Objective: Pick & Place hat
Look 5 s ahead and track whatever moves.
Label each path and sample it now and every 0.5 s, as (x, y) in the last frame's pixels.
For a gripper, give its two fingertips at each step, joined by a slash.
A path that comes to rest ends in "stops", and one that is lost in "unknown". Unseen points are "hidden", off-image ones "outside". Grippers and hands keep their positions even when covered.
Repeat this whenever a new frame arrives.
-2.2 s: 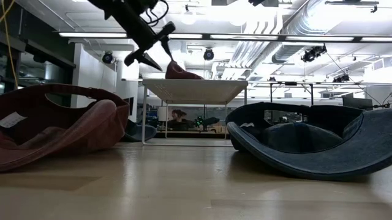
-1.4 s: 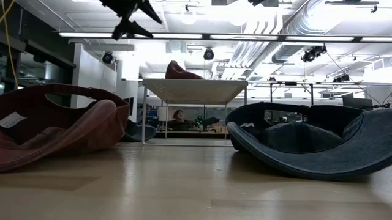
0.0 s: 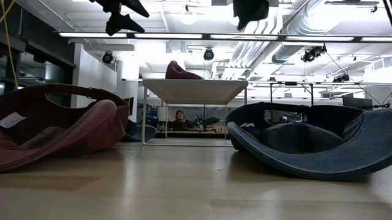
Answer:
dark blue baseball cap: (314, 141) (314, 141) (314, 141) (314, 141) (314, 141) (314, 141) (314, 141) (314, 141) (313, 139) (296, 114) (245, 72)
robot's right gripper: (237, 19)/(240, 30) (285, 62)/(286, 66) (303, 103)/(300, 99) (297, 120)/(291, 115) (300, 121)/(292, 119) (295, 120)/(286, 117) (295, 121)/(283, 116) (291, 117)/(285, 114) (299, 115)/(299, 114) (266, 60)/(265, 60) outside

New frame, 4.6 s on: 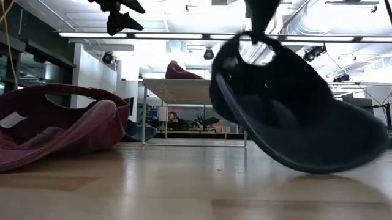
dark blue baseball cap: (292, 108) (233, 63) (216, 36) (198, 9) (197, 1) stops
robot's left gripper: (143, 29)/(145, 13) (143, 29)/(145, 12) (150, 15)/outside outside outside outside outside outside outside outside outside
robot's right gripper: (258, 46)/(258, 46) outside outside outside outside outside outside outside outside outside outside

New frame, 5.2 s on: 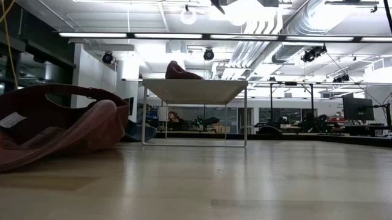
dark blue baseball cap: (199, 0) (184, 6) (170, 12) (166, 22) (173, 31) (172, 31) (172, 32) (174, 31) (179, 28) (182, 27) (183, 28)
robot's left gripper: outside outside outside outside outside/(169, 0) (169, 0)/(168, 1) (168, 1)/(168, 2) outside outside outside outside
robot's right gripper: outside outside outside outside outside outside outside (161, 1)/(170, 5) (165, 6)/(169, 9) (168, 8)/(169, 8) (171, 10)/(171, 10)

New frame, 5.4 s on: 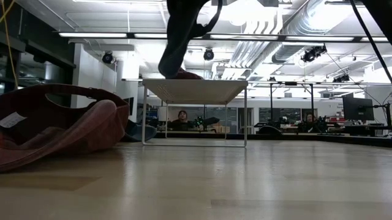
dark blue baseball cap: (184, 29) (189, 23) (185, 21) (178, 30) (176, 43) (180, 51) (183, 58) (185, 63) (185, 66) (183, 67) (187, 67)
robot's left gripper: outside outside outside outside outside outside outside outside outside (170, 37)/(171, 37) (179, 53)/(180, 51)
robot's right gripper: (174, 7)/(174, 7) outside outside (161, 1)/(162, 1) (177, 5)/(177, 5) (179, 17)/(180, 17) (183, 34)/(183, 34) (185, 46)/(186, 47) (186, 49)/(186, 50) (185, 49)/(185, 49) (189, 49)/(190, 50)

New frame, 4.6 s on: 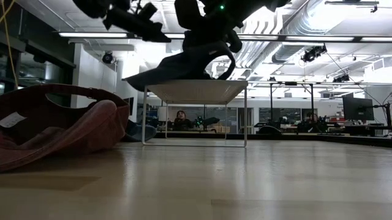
dark blue baseball cap: (183, 68) (189, 67) (198, 65) (200, 65) (200, 65) (200, 67) (210, 80) (233, 107) stops
robot's left gripper: (169, 41)/(171, 41) (181, 56)/(182, 54) (180, 66)/(181, 65) (180, 72)/(181, 70) (181, 72)/(183, 71) (181, 73)/(182, 71) (181, 73)/(182, 71) (181, 73)/(182, 71) (182, 72)/(183, 70) (178, 61)/(180, 59) (170, 37)/(171, 35)
robot's right gripper: (185, 48)/(186, 49) (192, 50)/(192, 50) (203, 48)/(203, 48) (205, 51)/(206, 52) (204, 51)/(207, 52) (203, 42)/(210, 45) (203, 24)/(213, 30) (194, 25)/(201, 33) (199, 30)/(207, 41) (200, 31)/(208, 41) (200, 19)/(209, 31)

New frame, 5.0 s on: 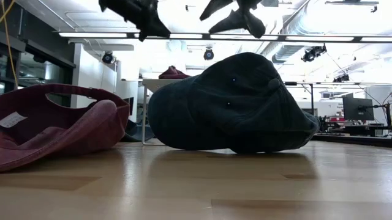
dark blue baseball cap: (233, 107) (233, 107) (233, 108) (233, 108) (233, 108) (233, 108) (232, 108) (232, 108) (231, 108) (230, 107) (249, 90)
robot's left gripper: (170, 37)/(171, 35) (170, 21)/(170, 18) stops
robot's right gripper: (200, 19)/(209, 31) (204, 0)/(210, 10) (220, 10)/(232, 23) (257, 21)/(274, 33) (267, 27)/(285, 37) (265, 52)/(298, 61) (262, 87)/(297, 89) (265, 97)/(292, 97) (274, 97)/(289, 97) (277, 97)/(279, 97) (270, 58)/(272, 60)

